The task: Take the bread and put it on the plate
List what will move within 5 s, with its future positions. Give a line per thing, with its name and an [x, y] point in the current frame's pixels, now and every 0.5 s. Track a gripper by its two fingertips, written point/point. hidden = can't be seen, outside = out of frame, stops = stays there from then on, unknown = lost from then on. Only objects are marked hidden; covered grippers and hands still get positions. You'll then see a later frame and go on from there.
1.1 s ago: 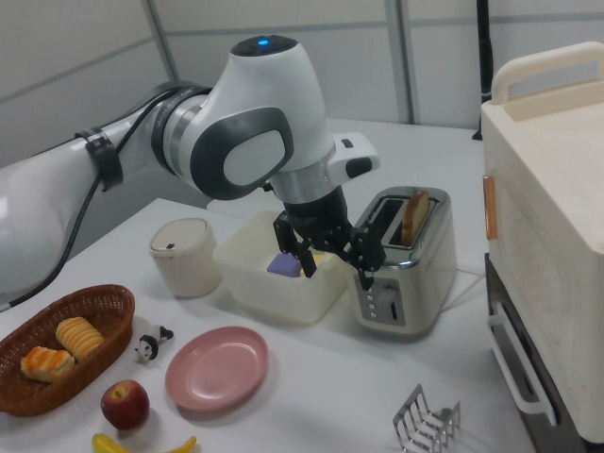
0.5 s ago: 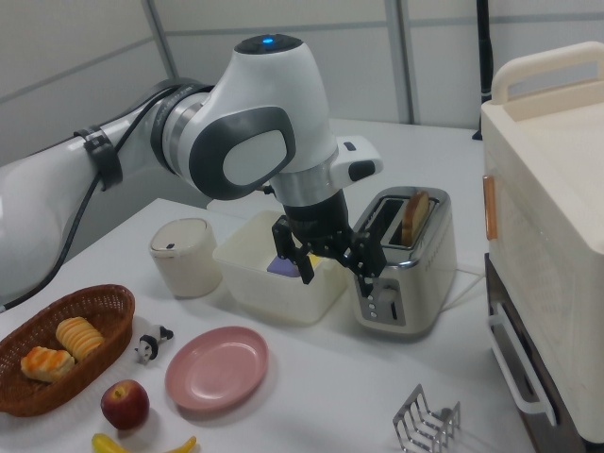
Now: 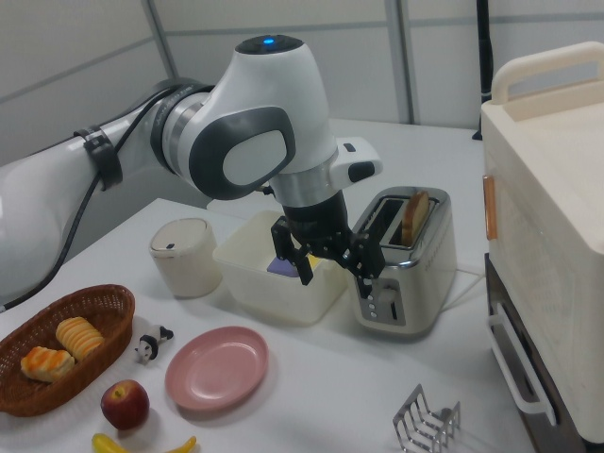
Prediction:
slice of bread: [413, 231] [413, 231] [413, 231] [413, 231] [413, 231] [413, 231] [413, 231] [413, 231] [413, 231] [413, 231] [408, 206]
gripper: [366, 294]/[312, 282] [366, 294]/[312, 282] [366, 294]/[312, 282] [366, 294]/[312, 283] [365, 294]/[311, 283] [366, 295]/[312, 284] [389, 268]/[337, 259] [414, 237]/[366, 228] [414, 222]/[374, 208] [422, 229]/[389, 217] [411, 216]/[406, 214]

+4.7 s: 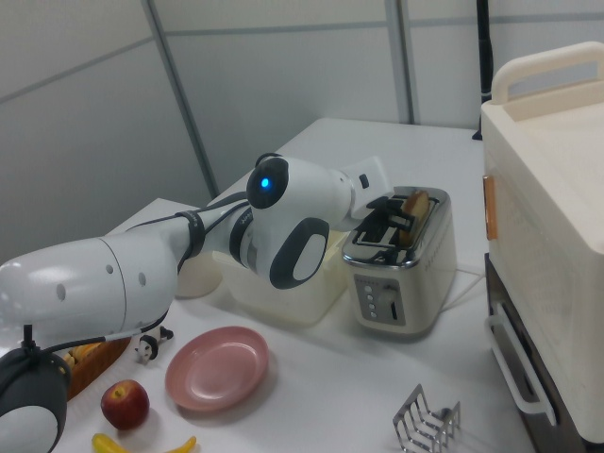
slice of bread: [413, 231] [404, 187] [389, 150] [323, 206] [256, 263] [195, 315] [187, 335] [194, 341] [201, 347] [215, 356] [229, 364]
gripper: [416, 224]/[399, 218] [411, 198]/[406, 196] [384, 133]/[380, 131] [308, 180]/[304, 178] [242, 242]/[239, 240] [209, 288]/[206, 286] [200, 308]/[196, 307] [203, 317]/[199, 315] [219, 322]/[210, 318] [244, 330]/[227, 324] [255, 326]/[214, 314]

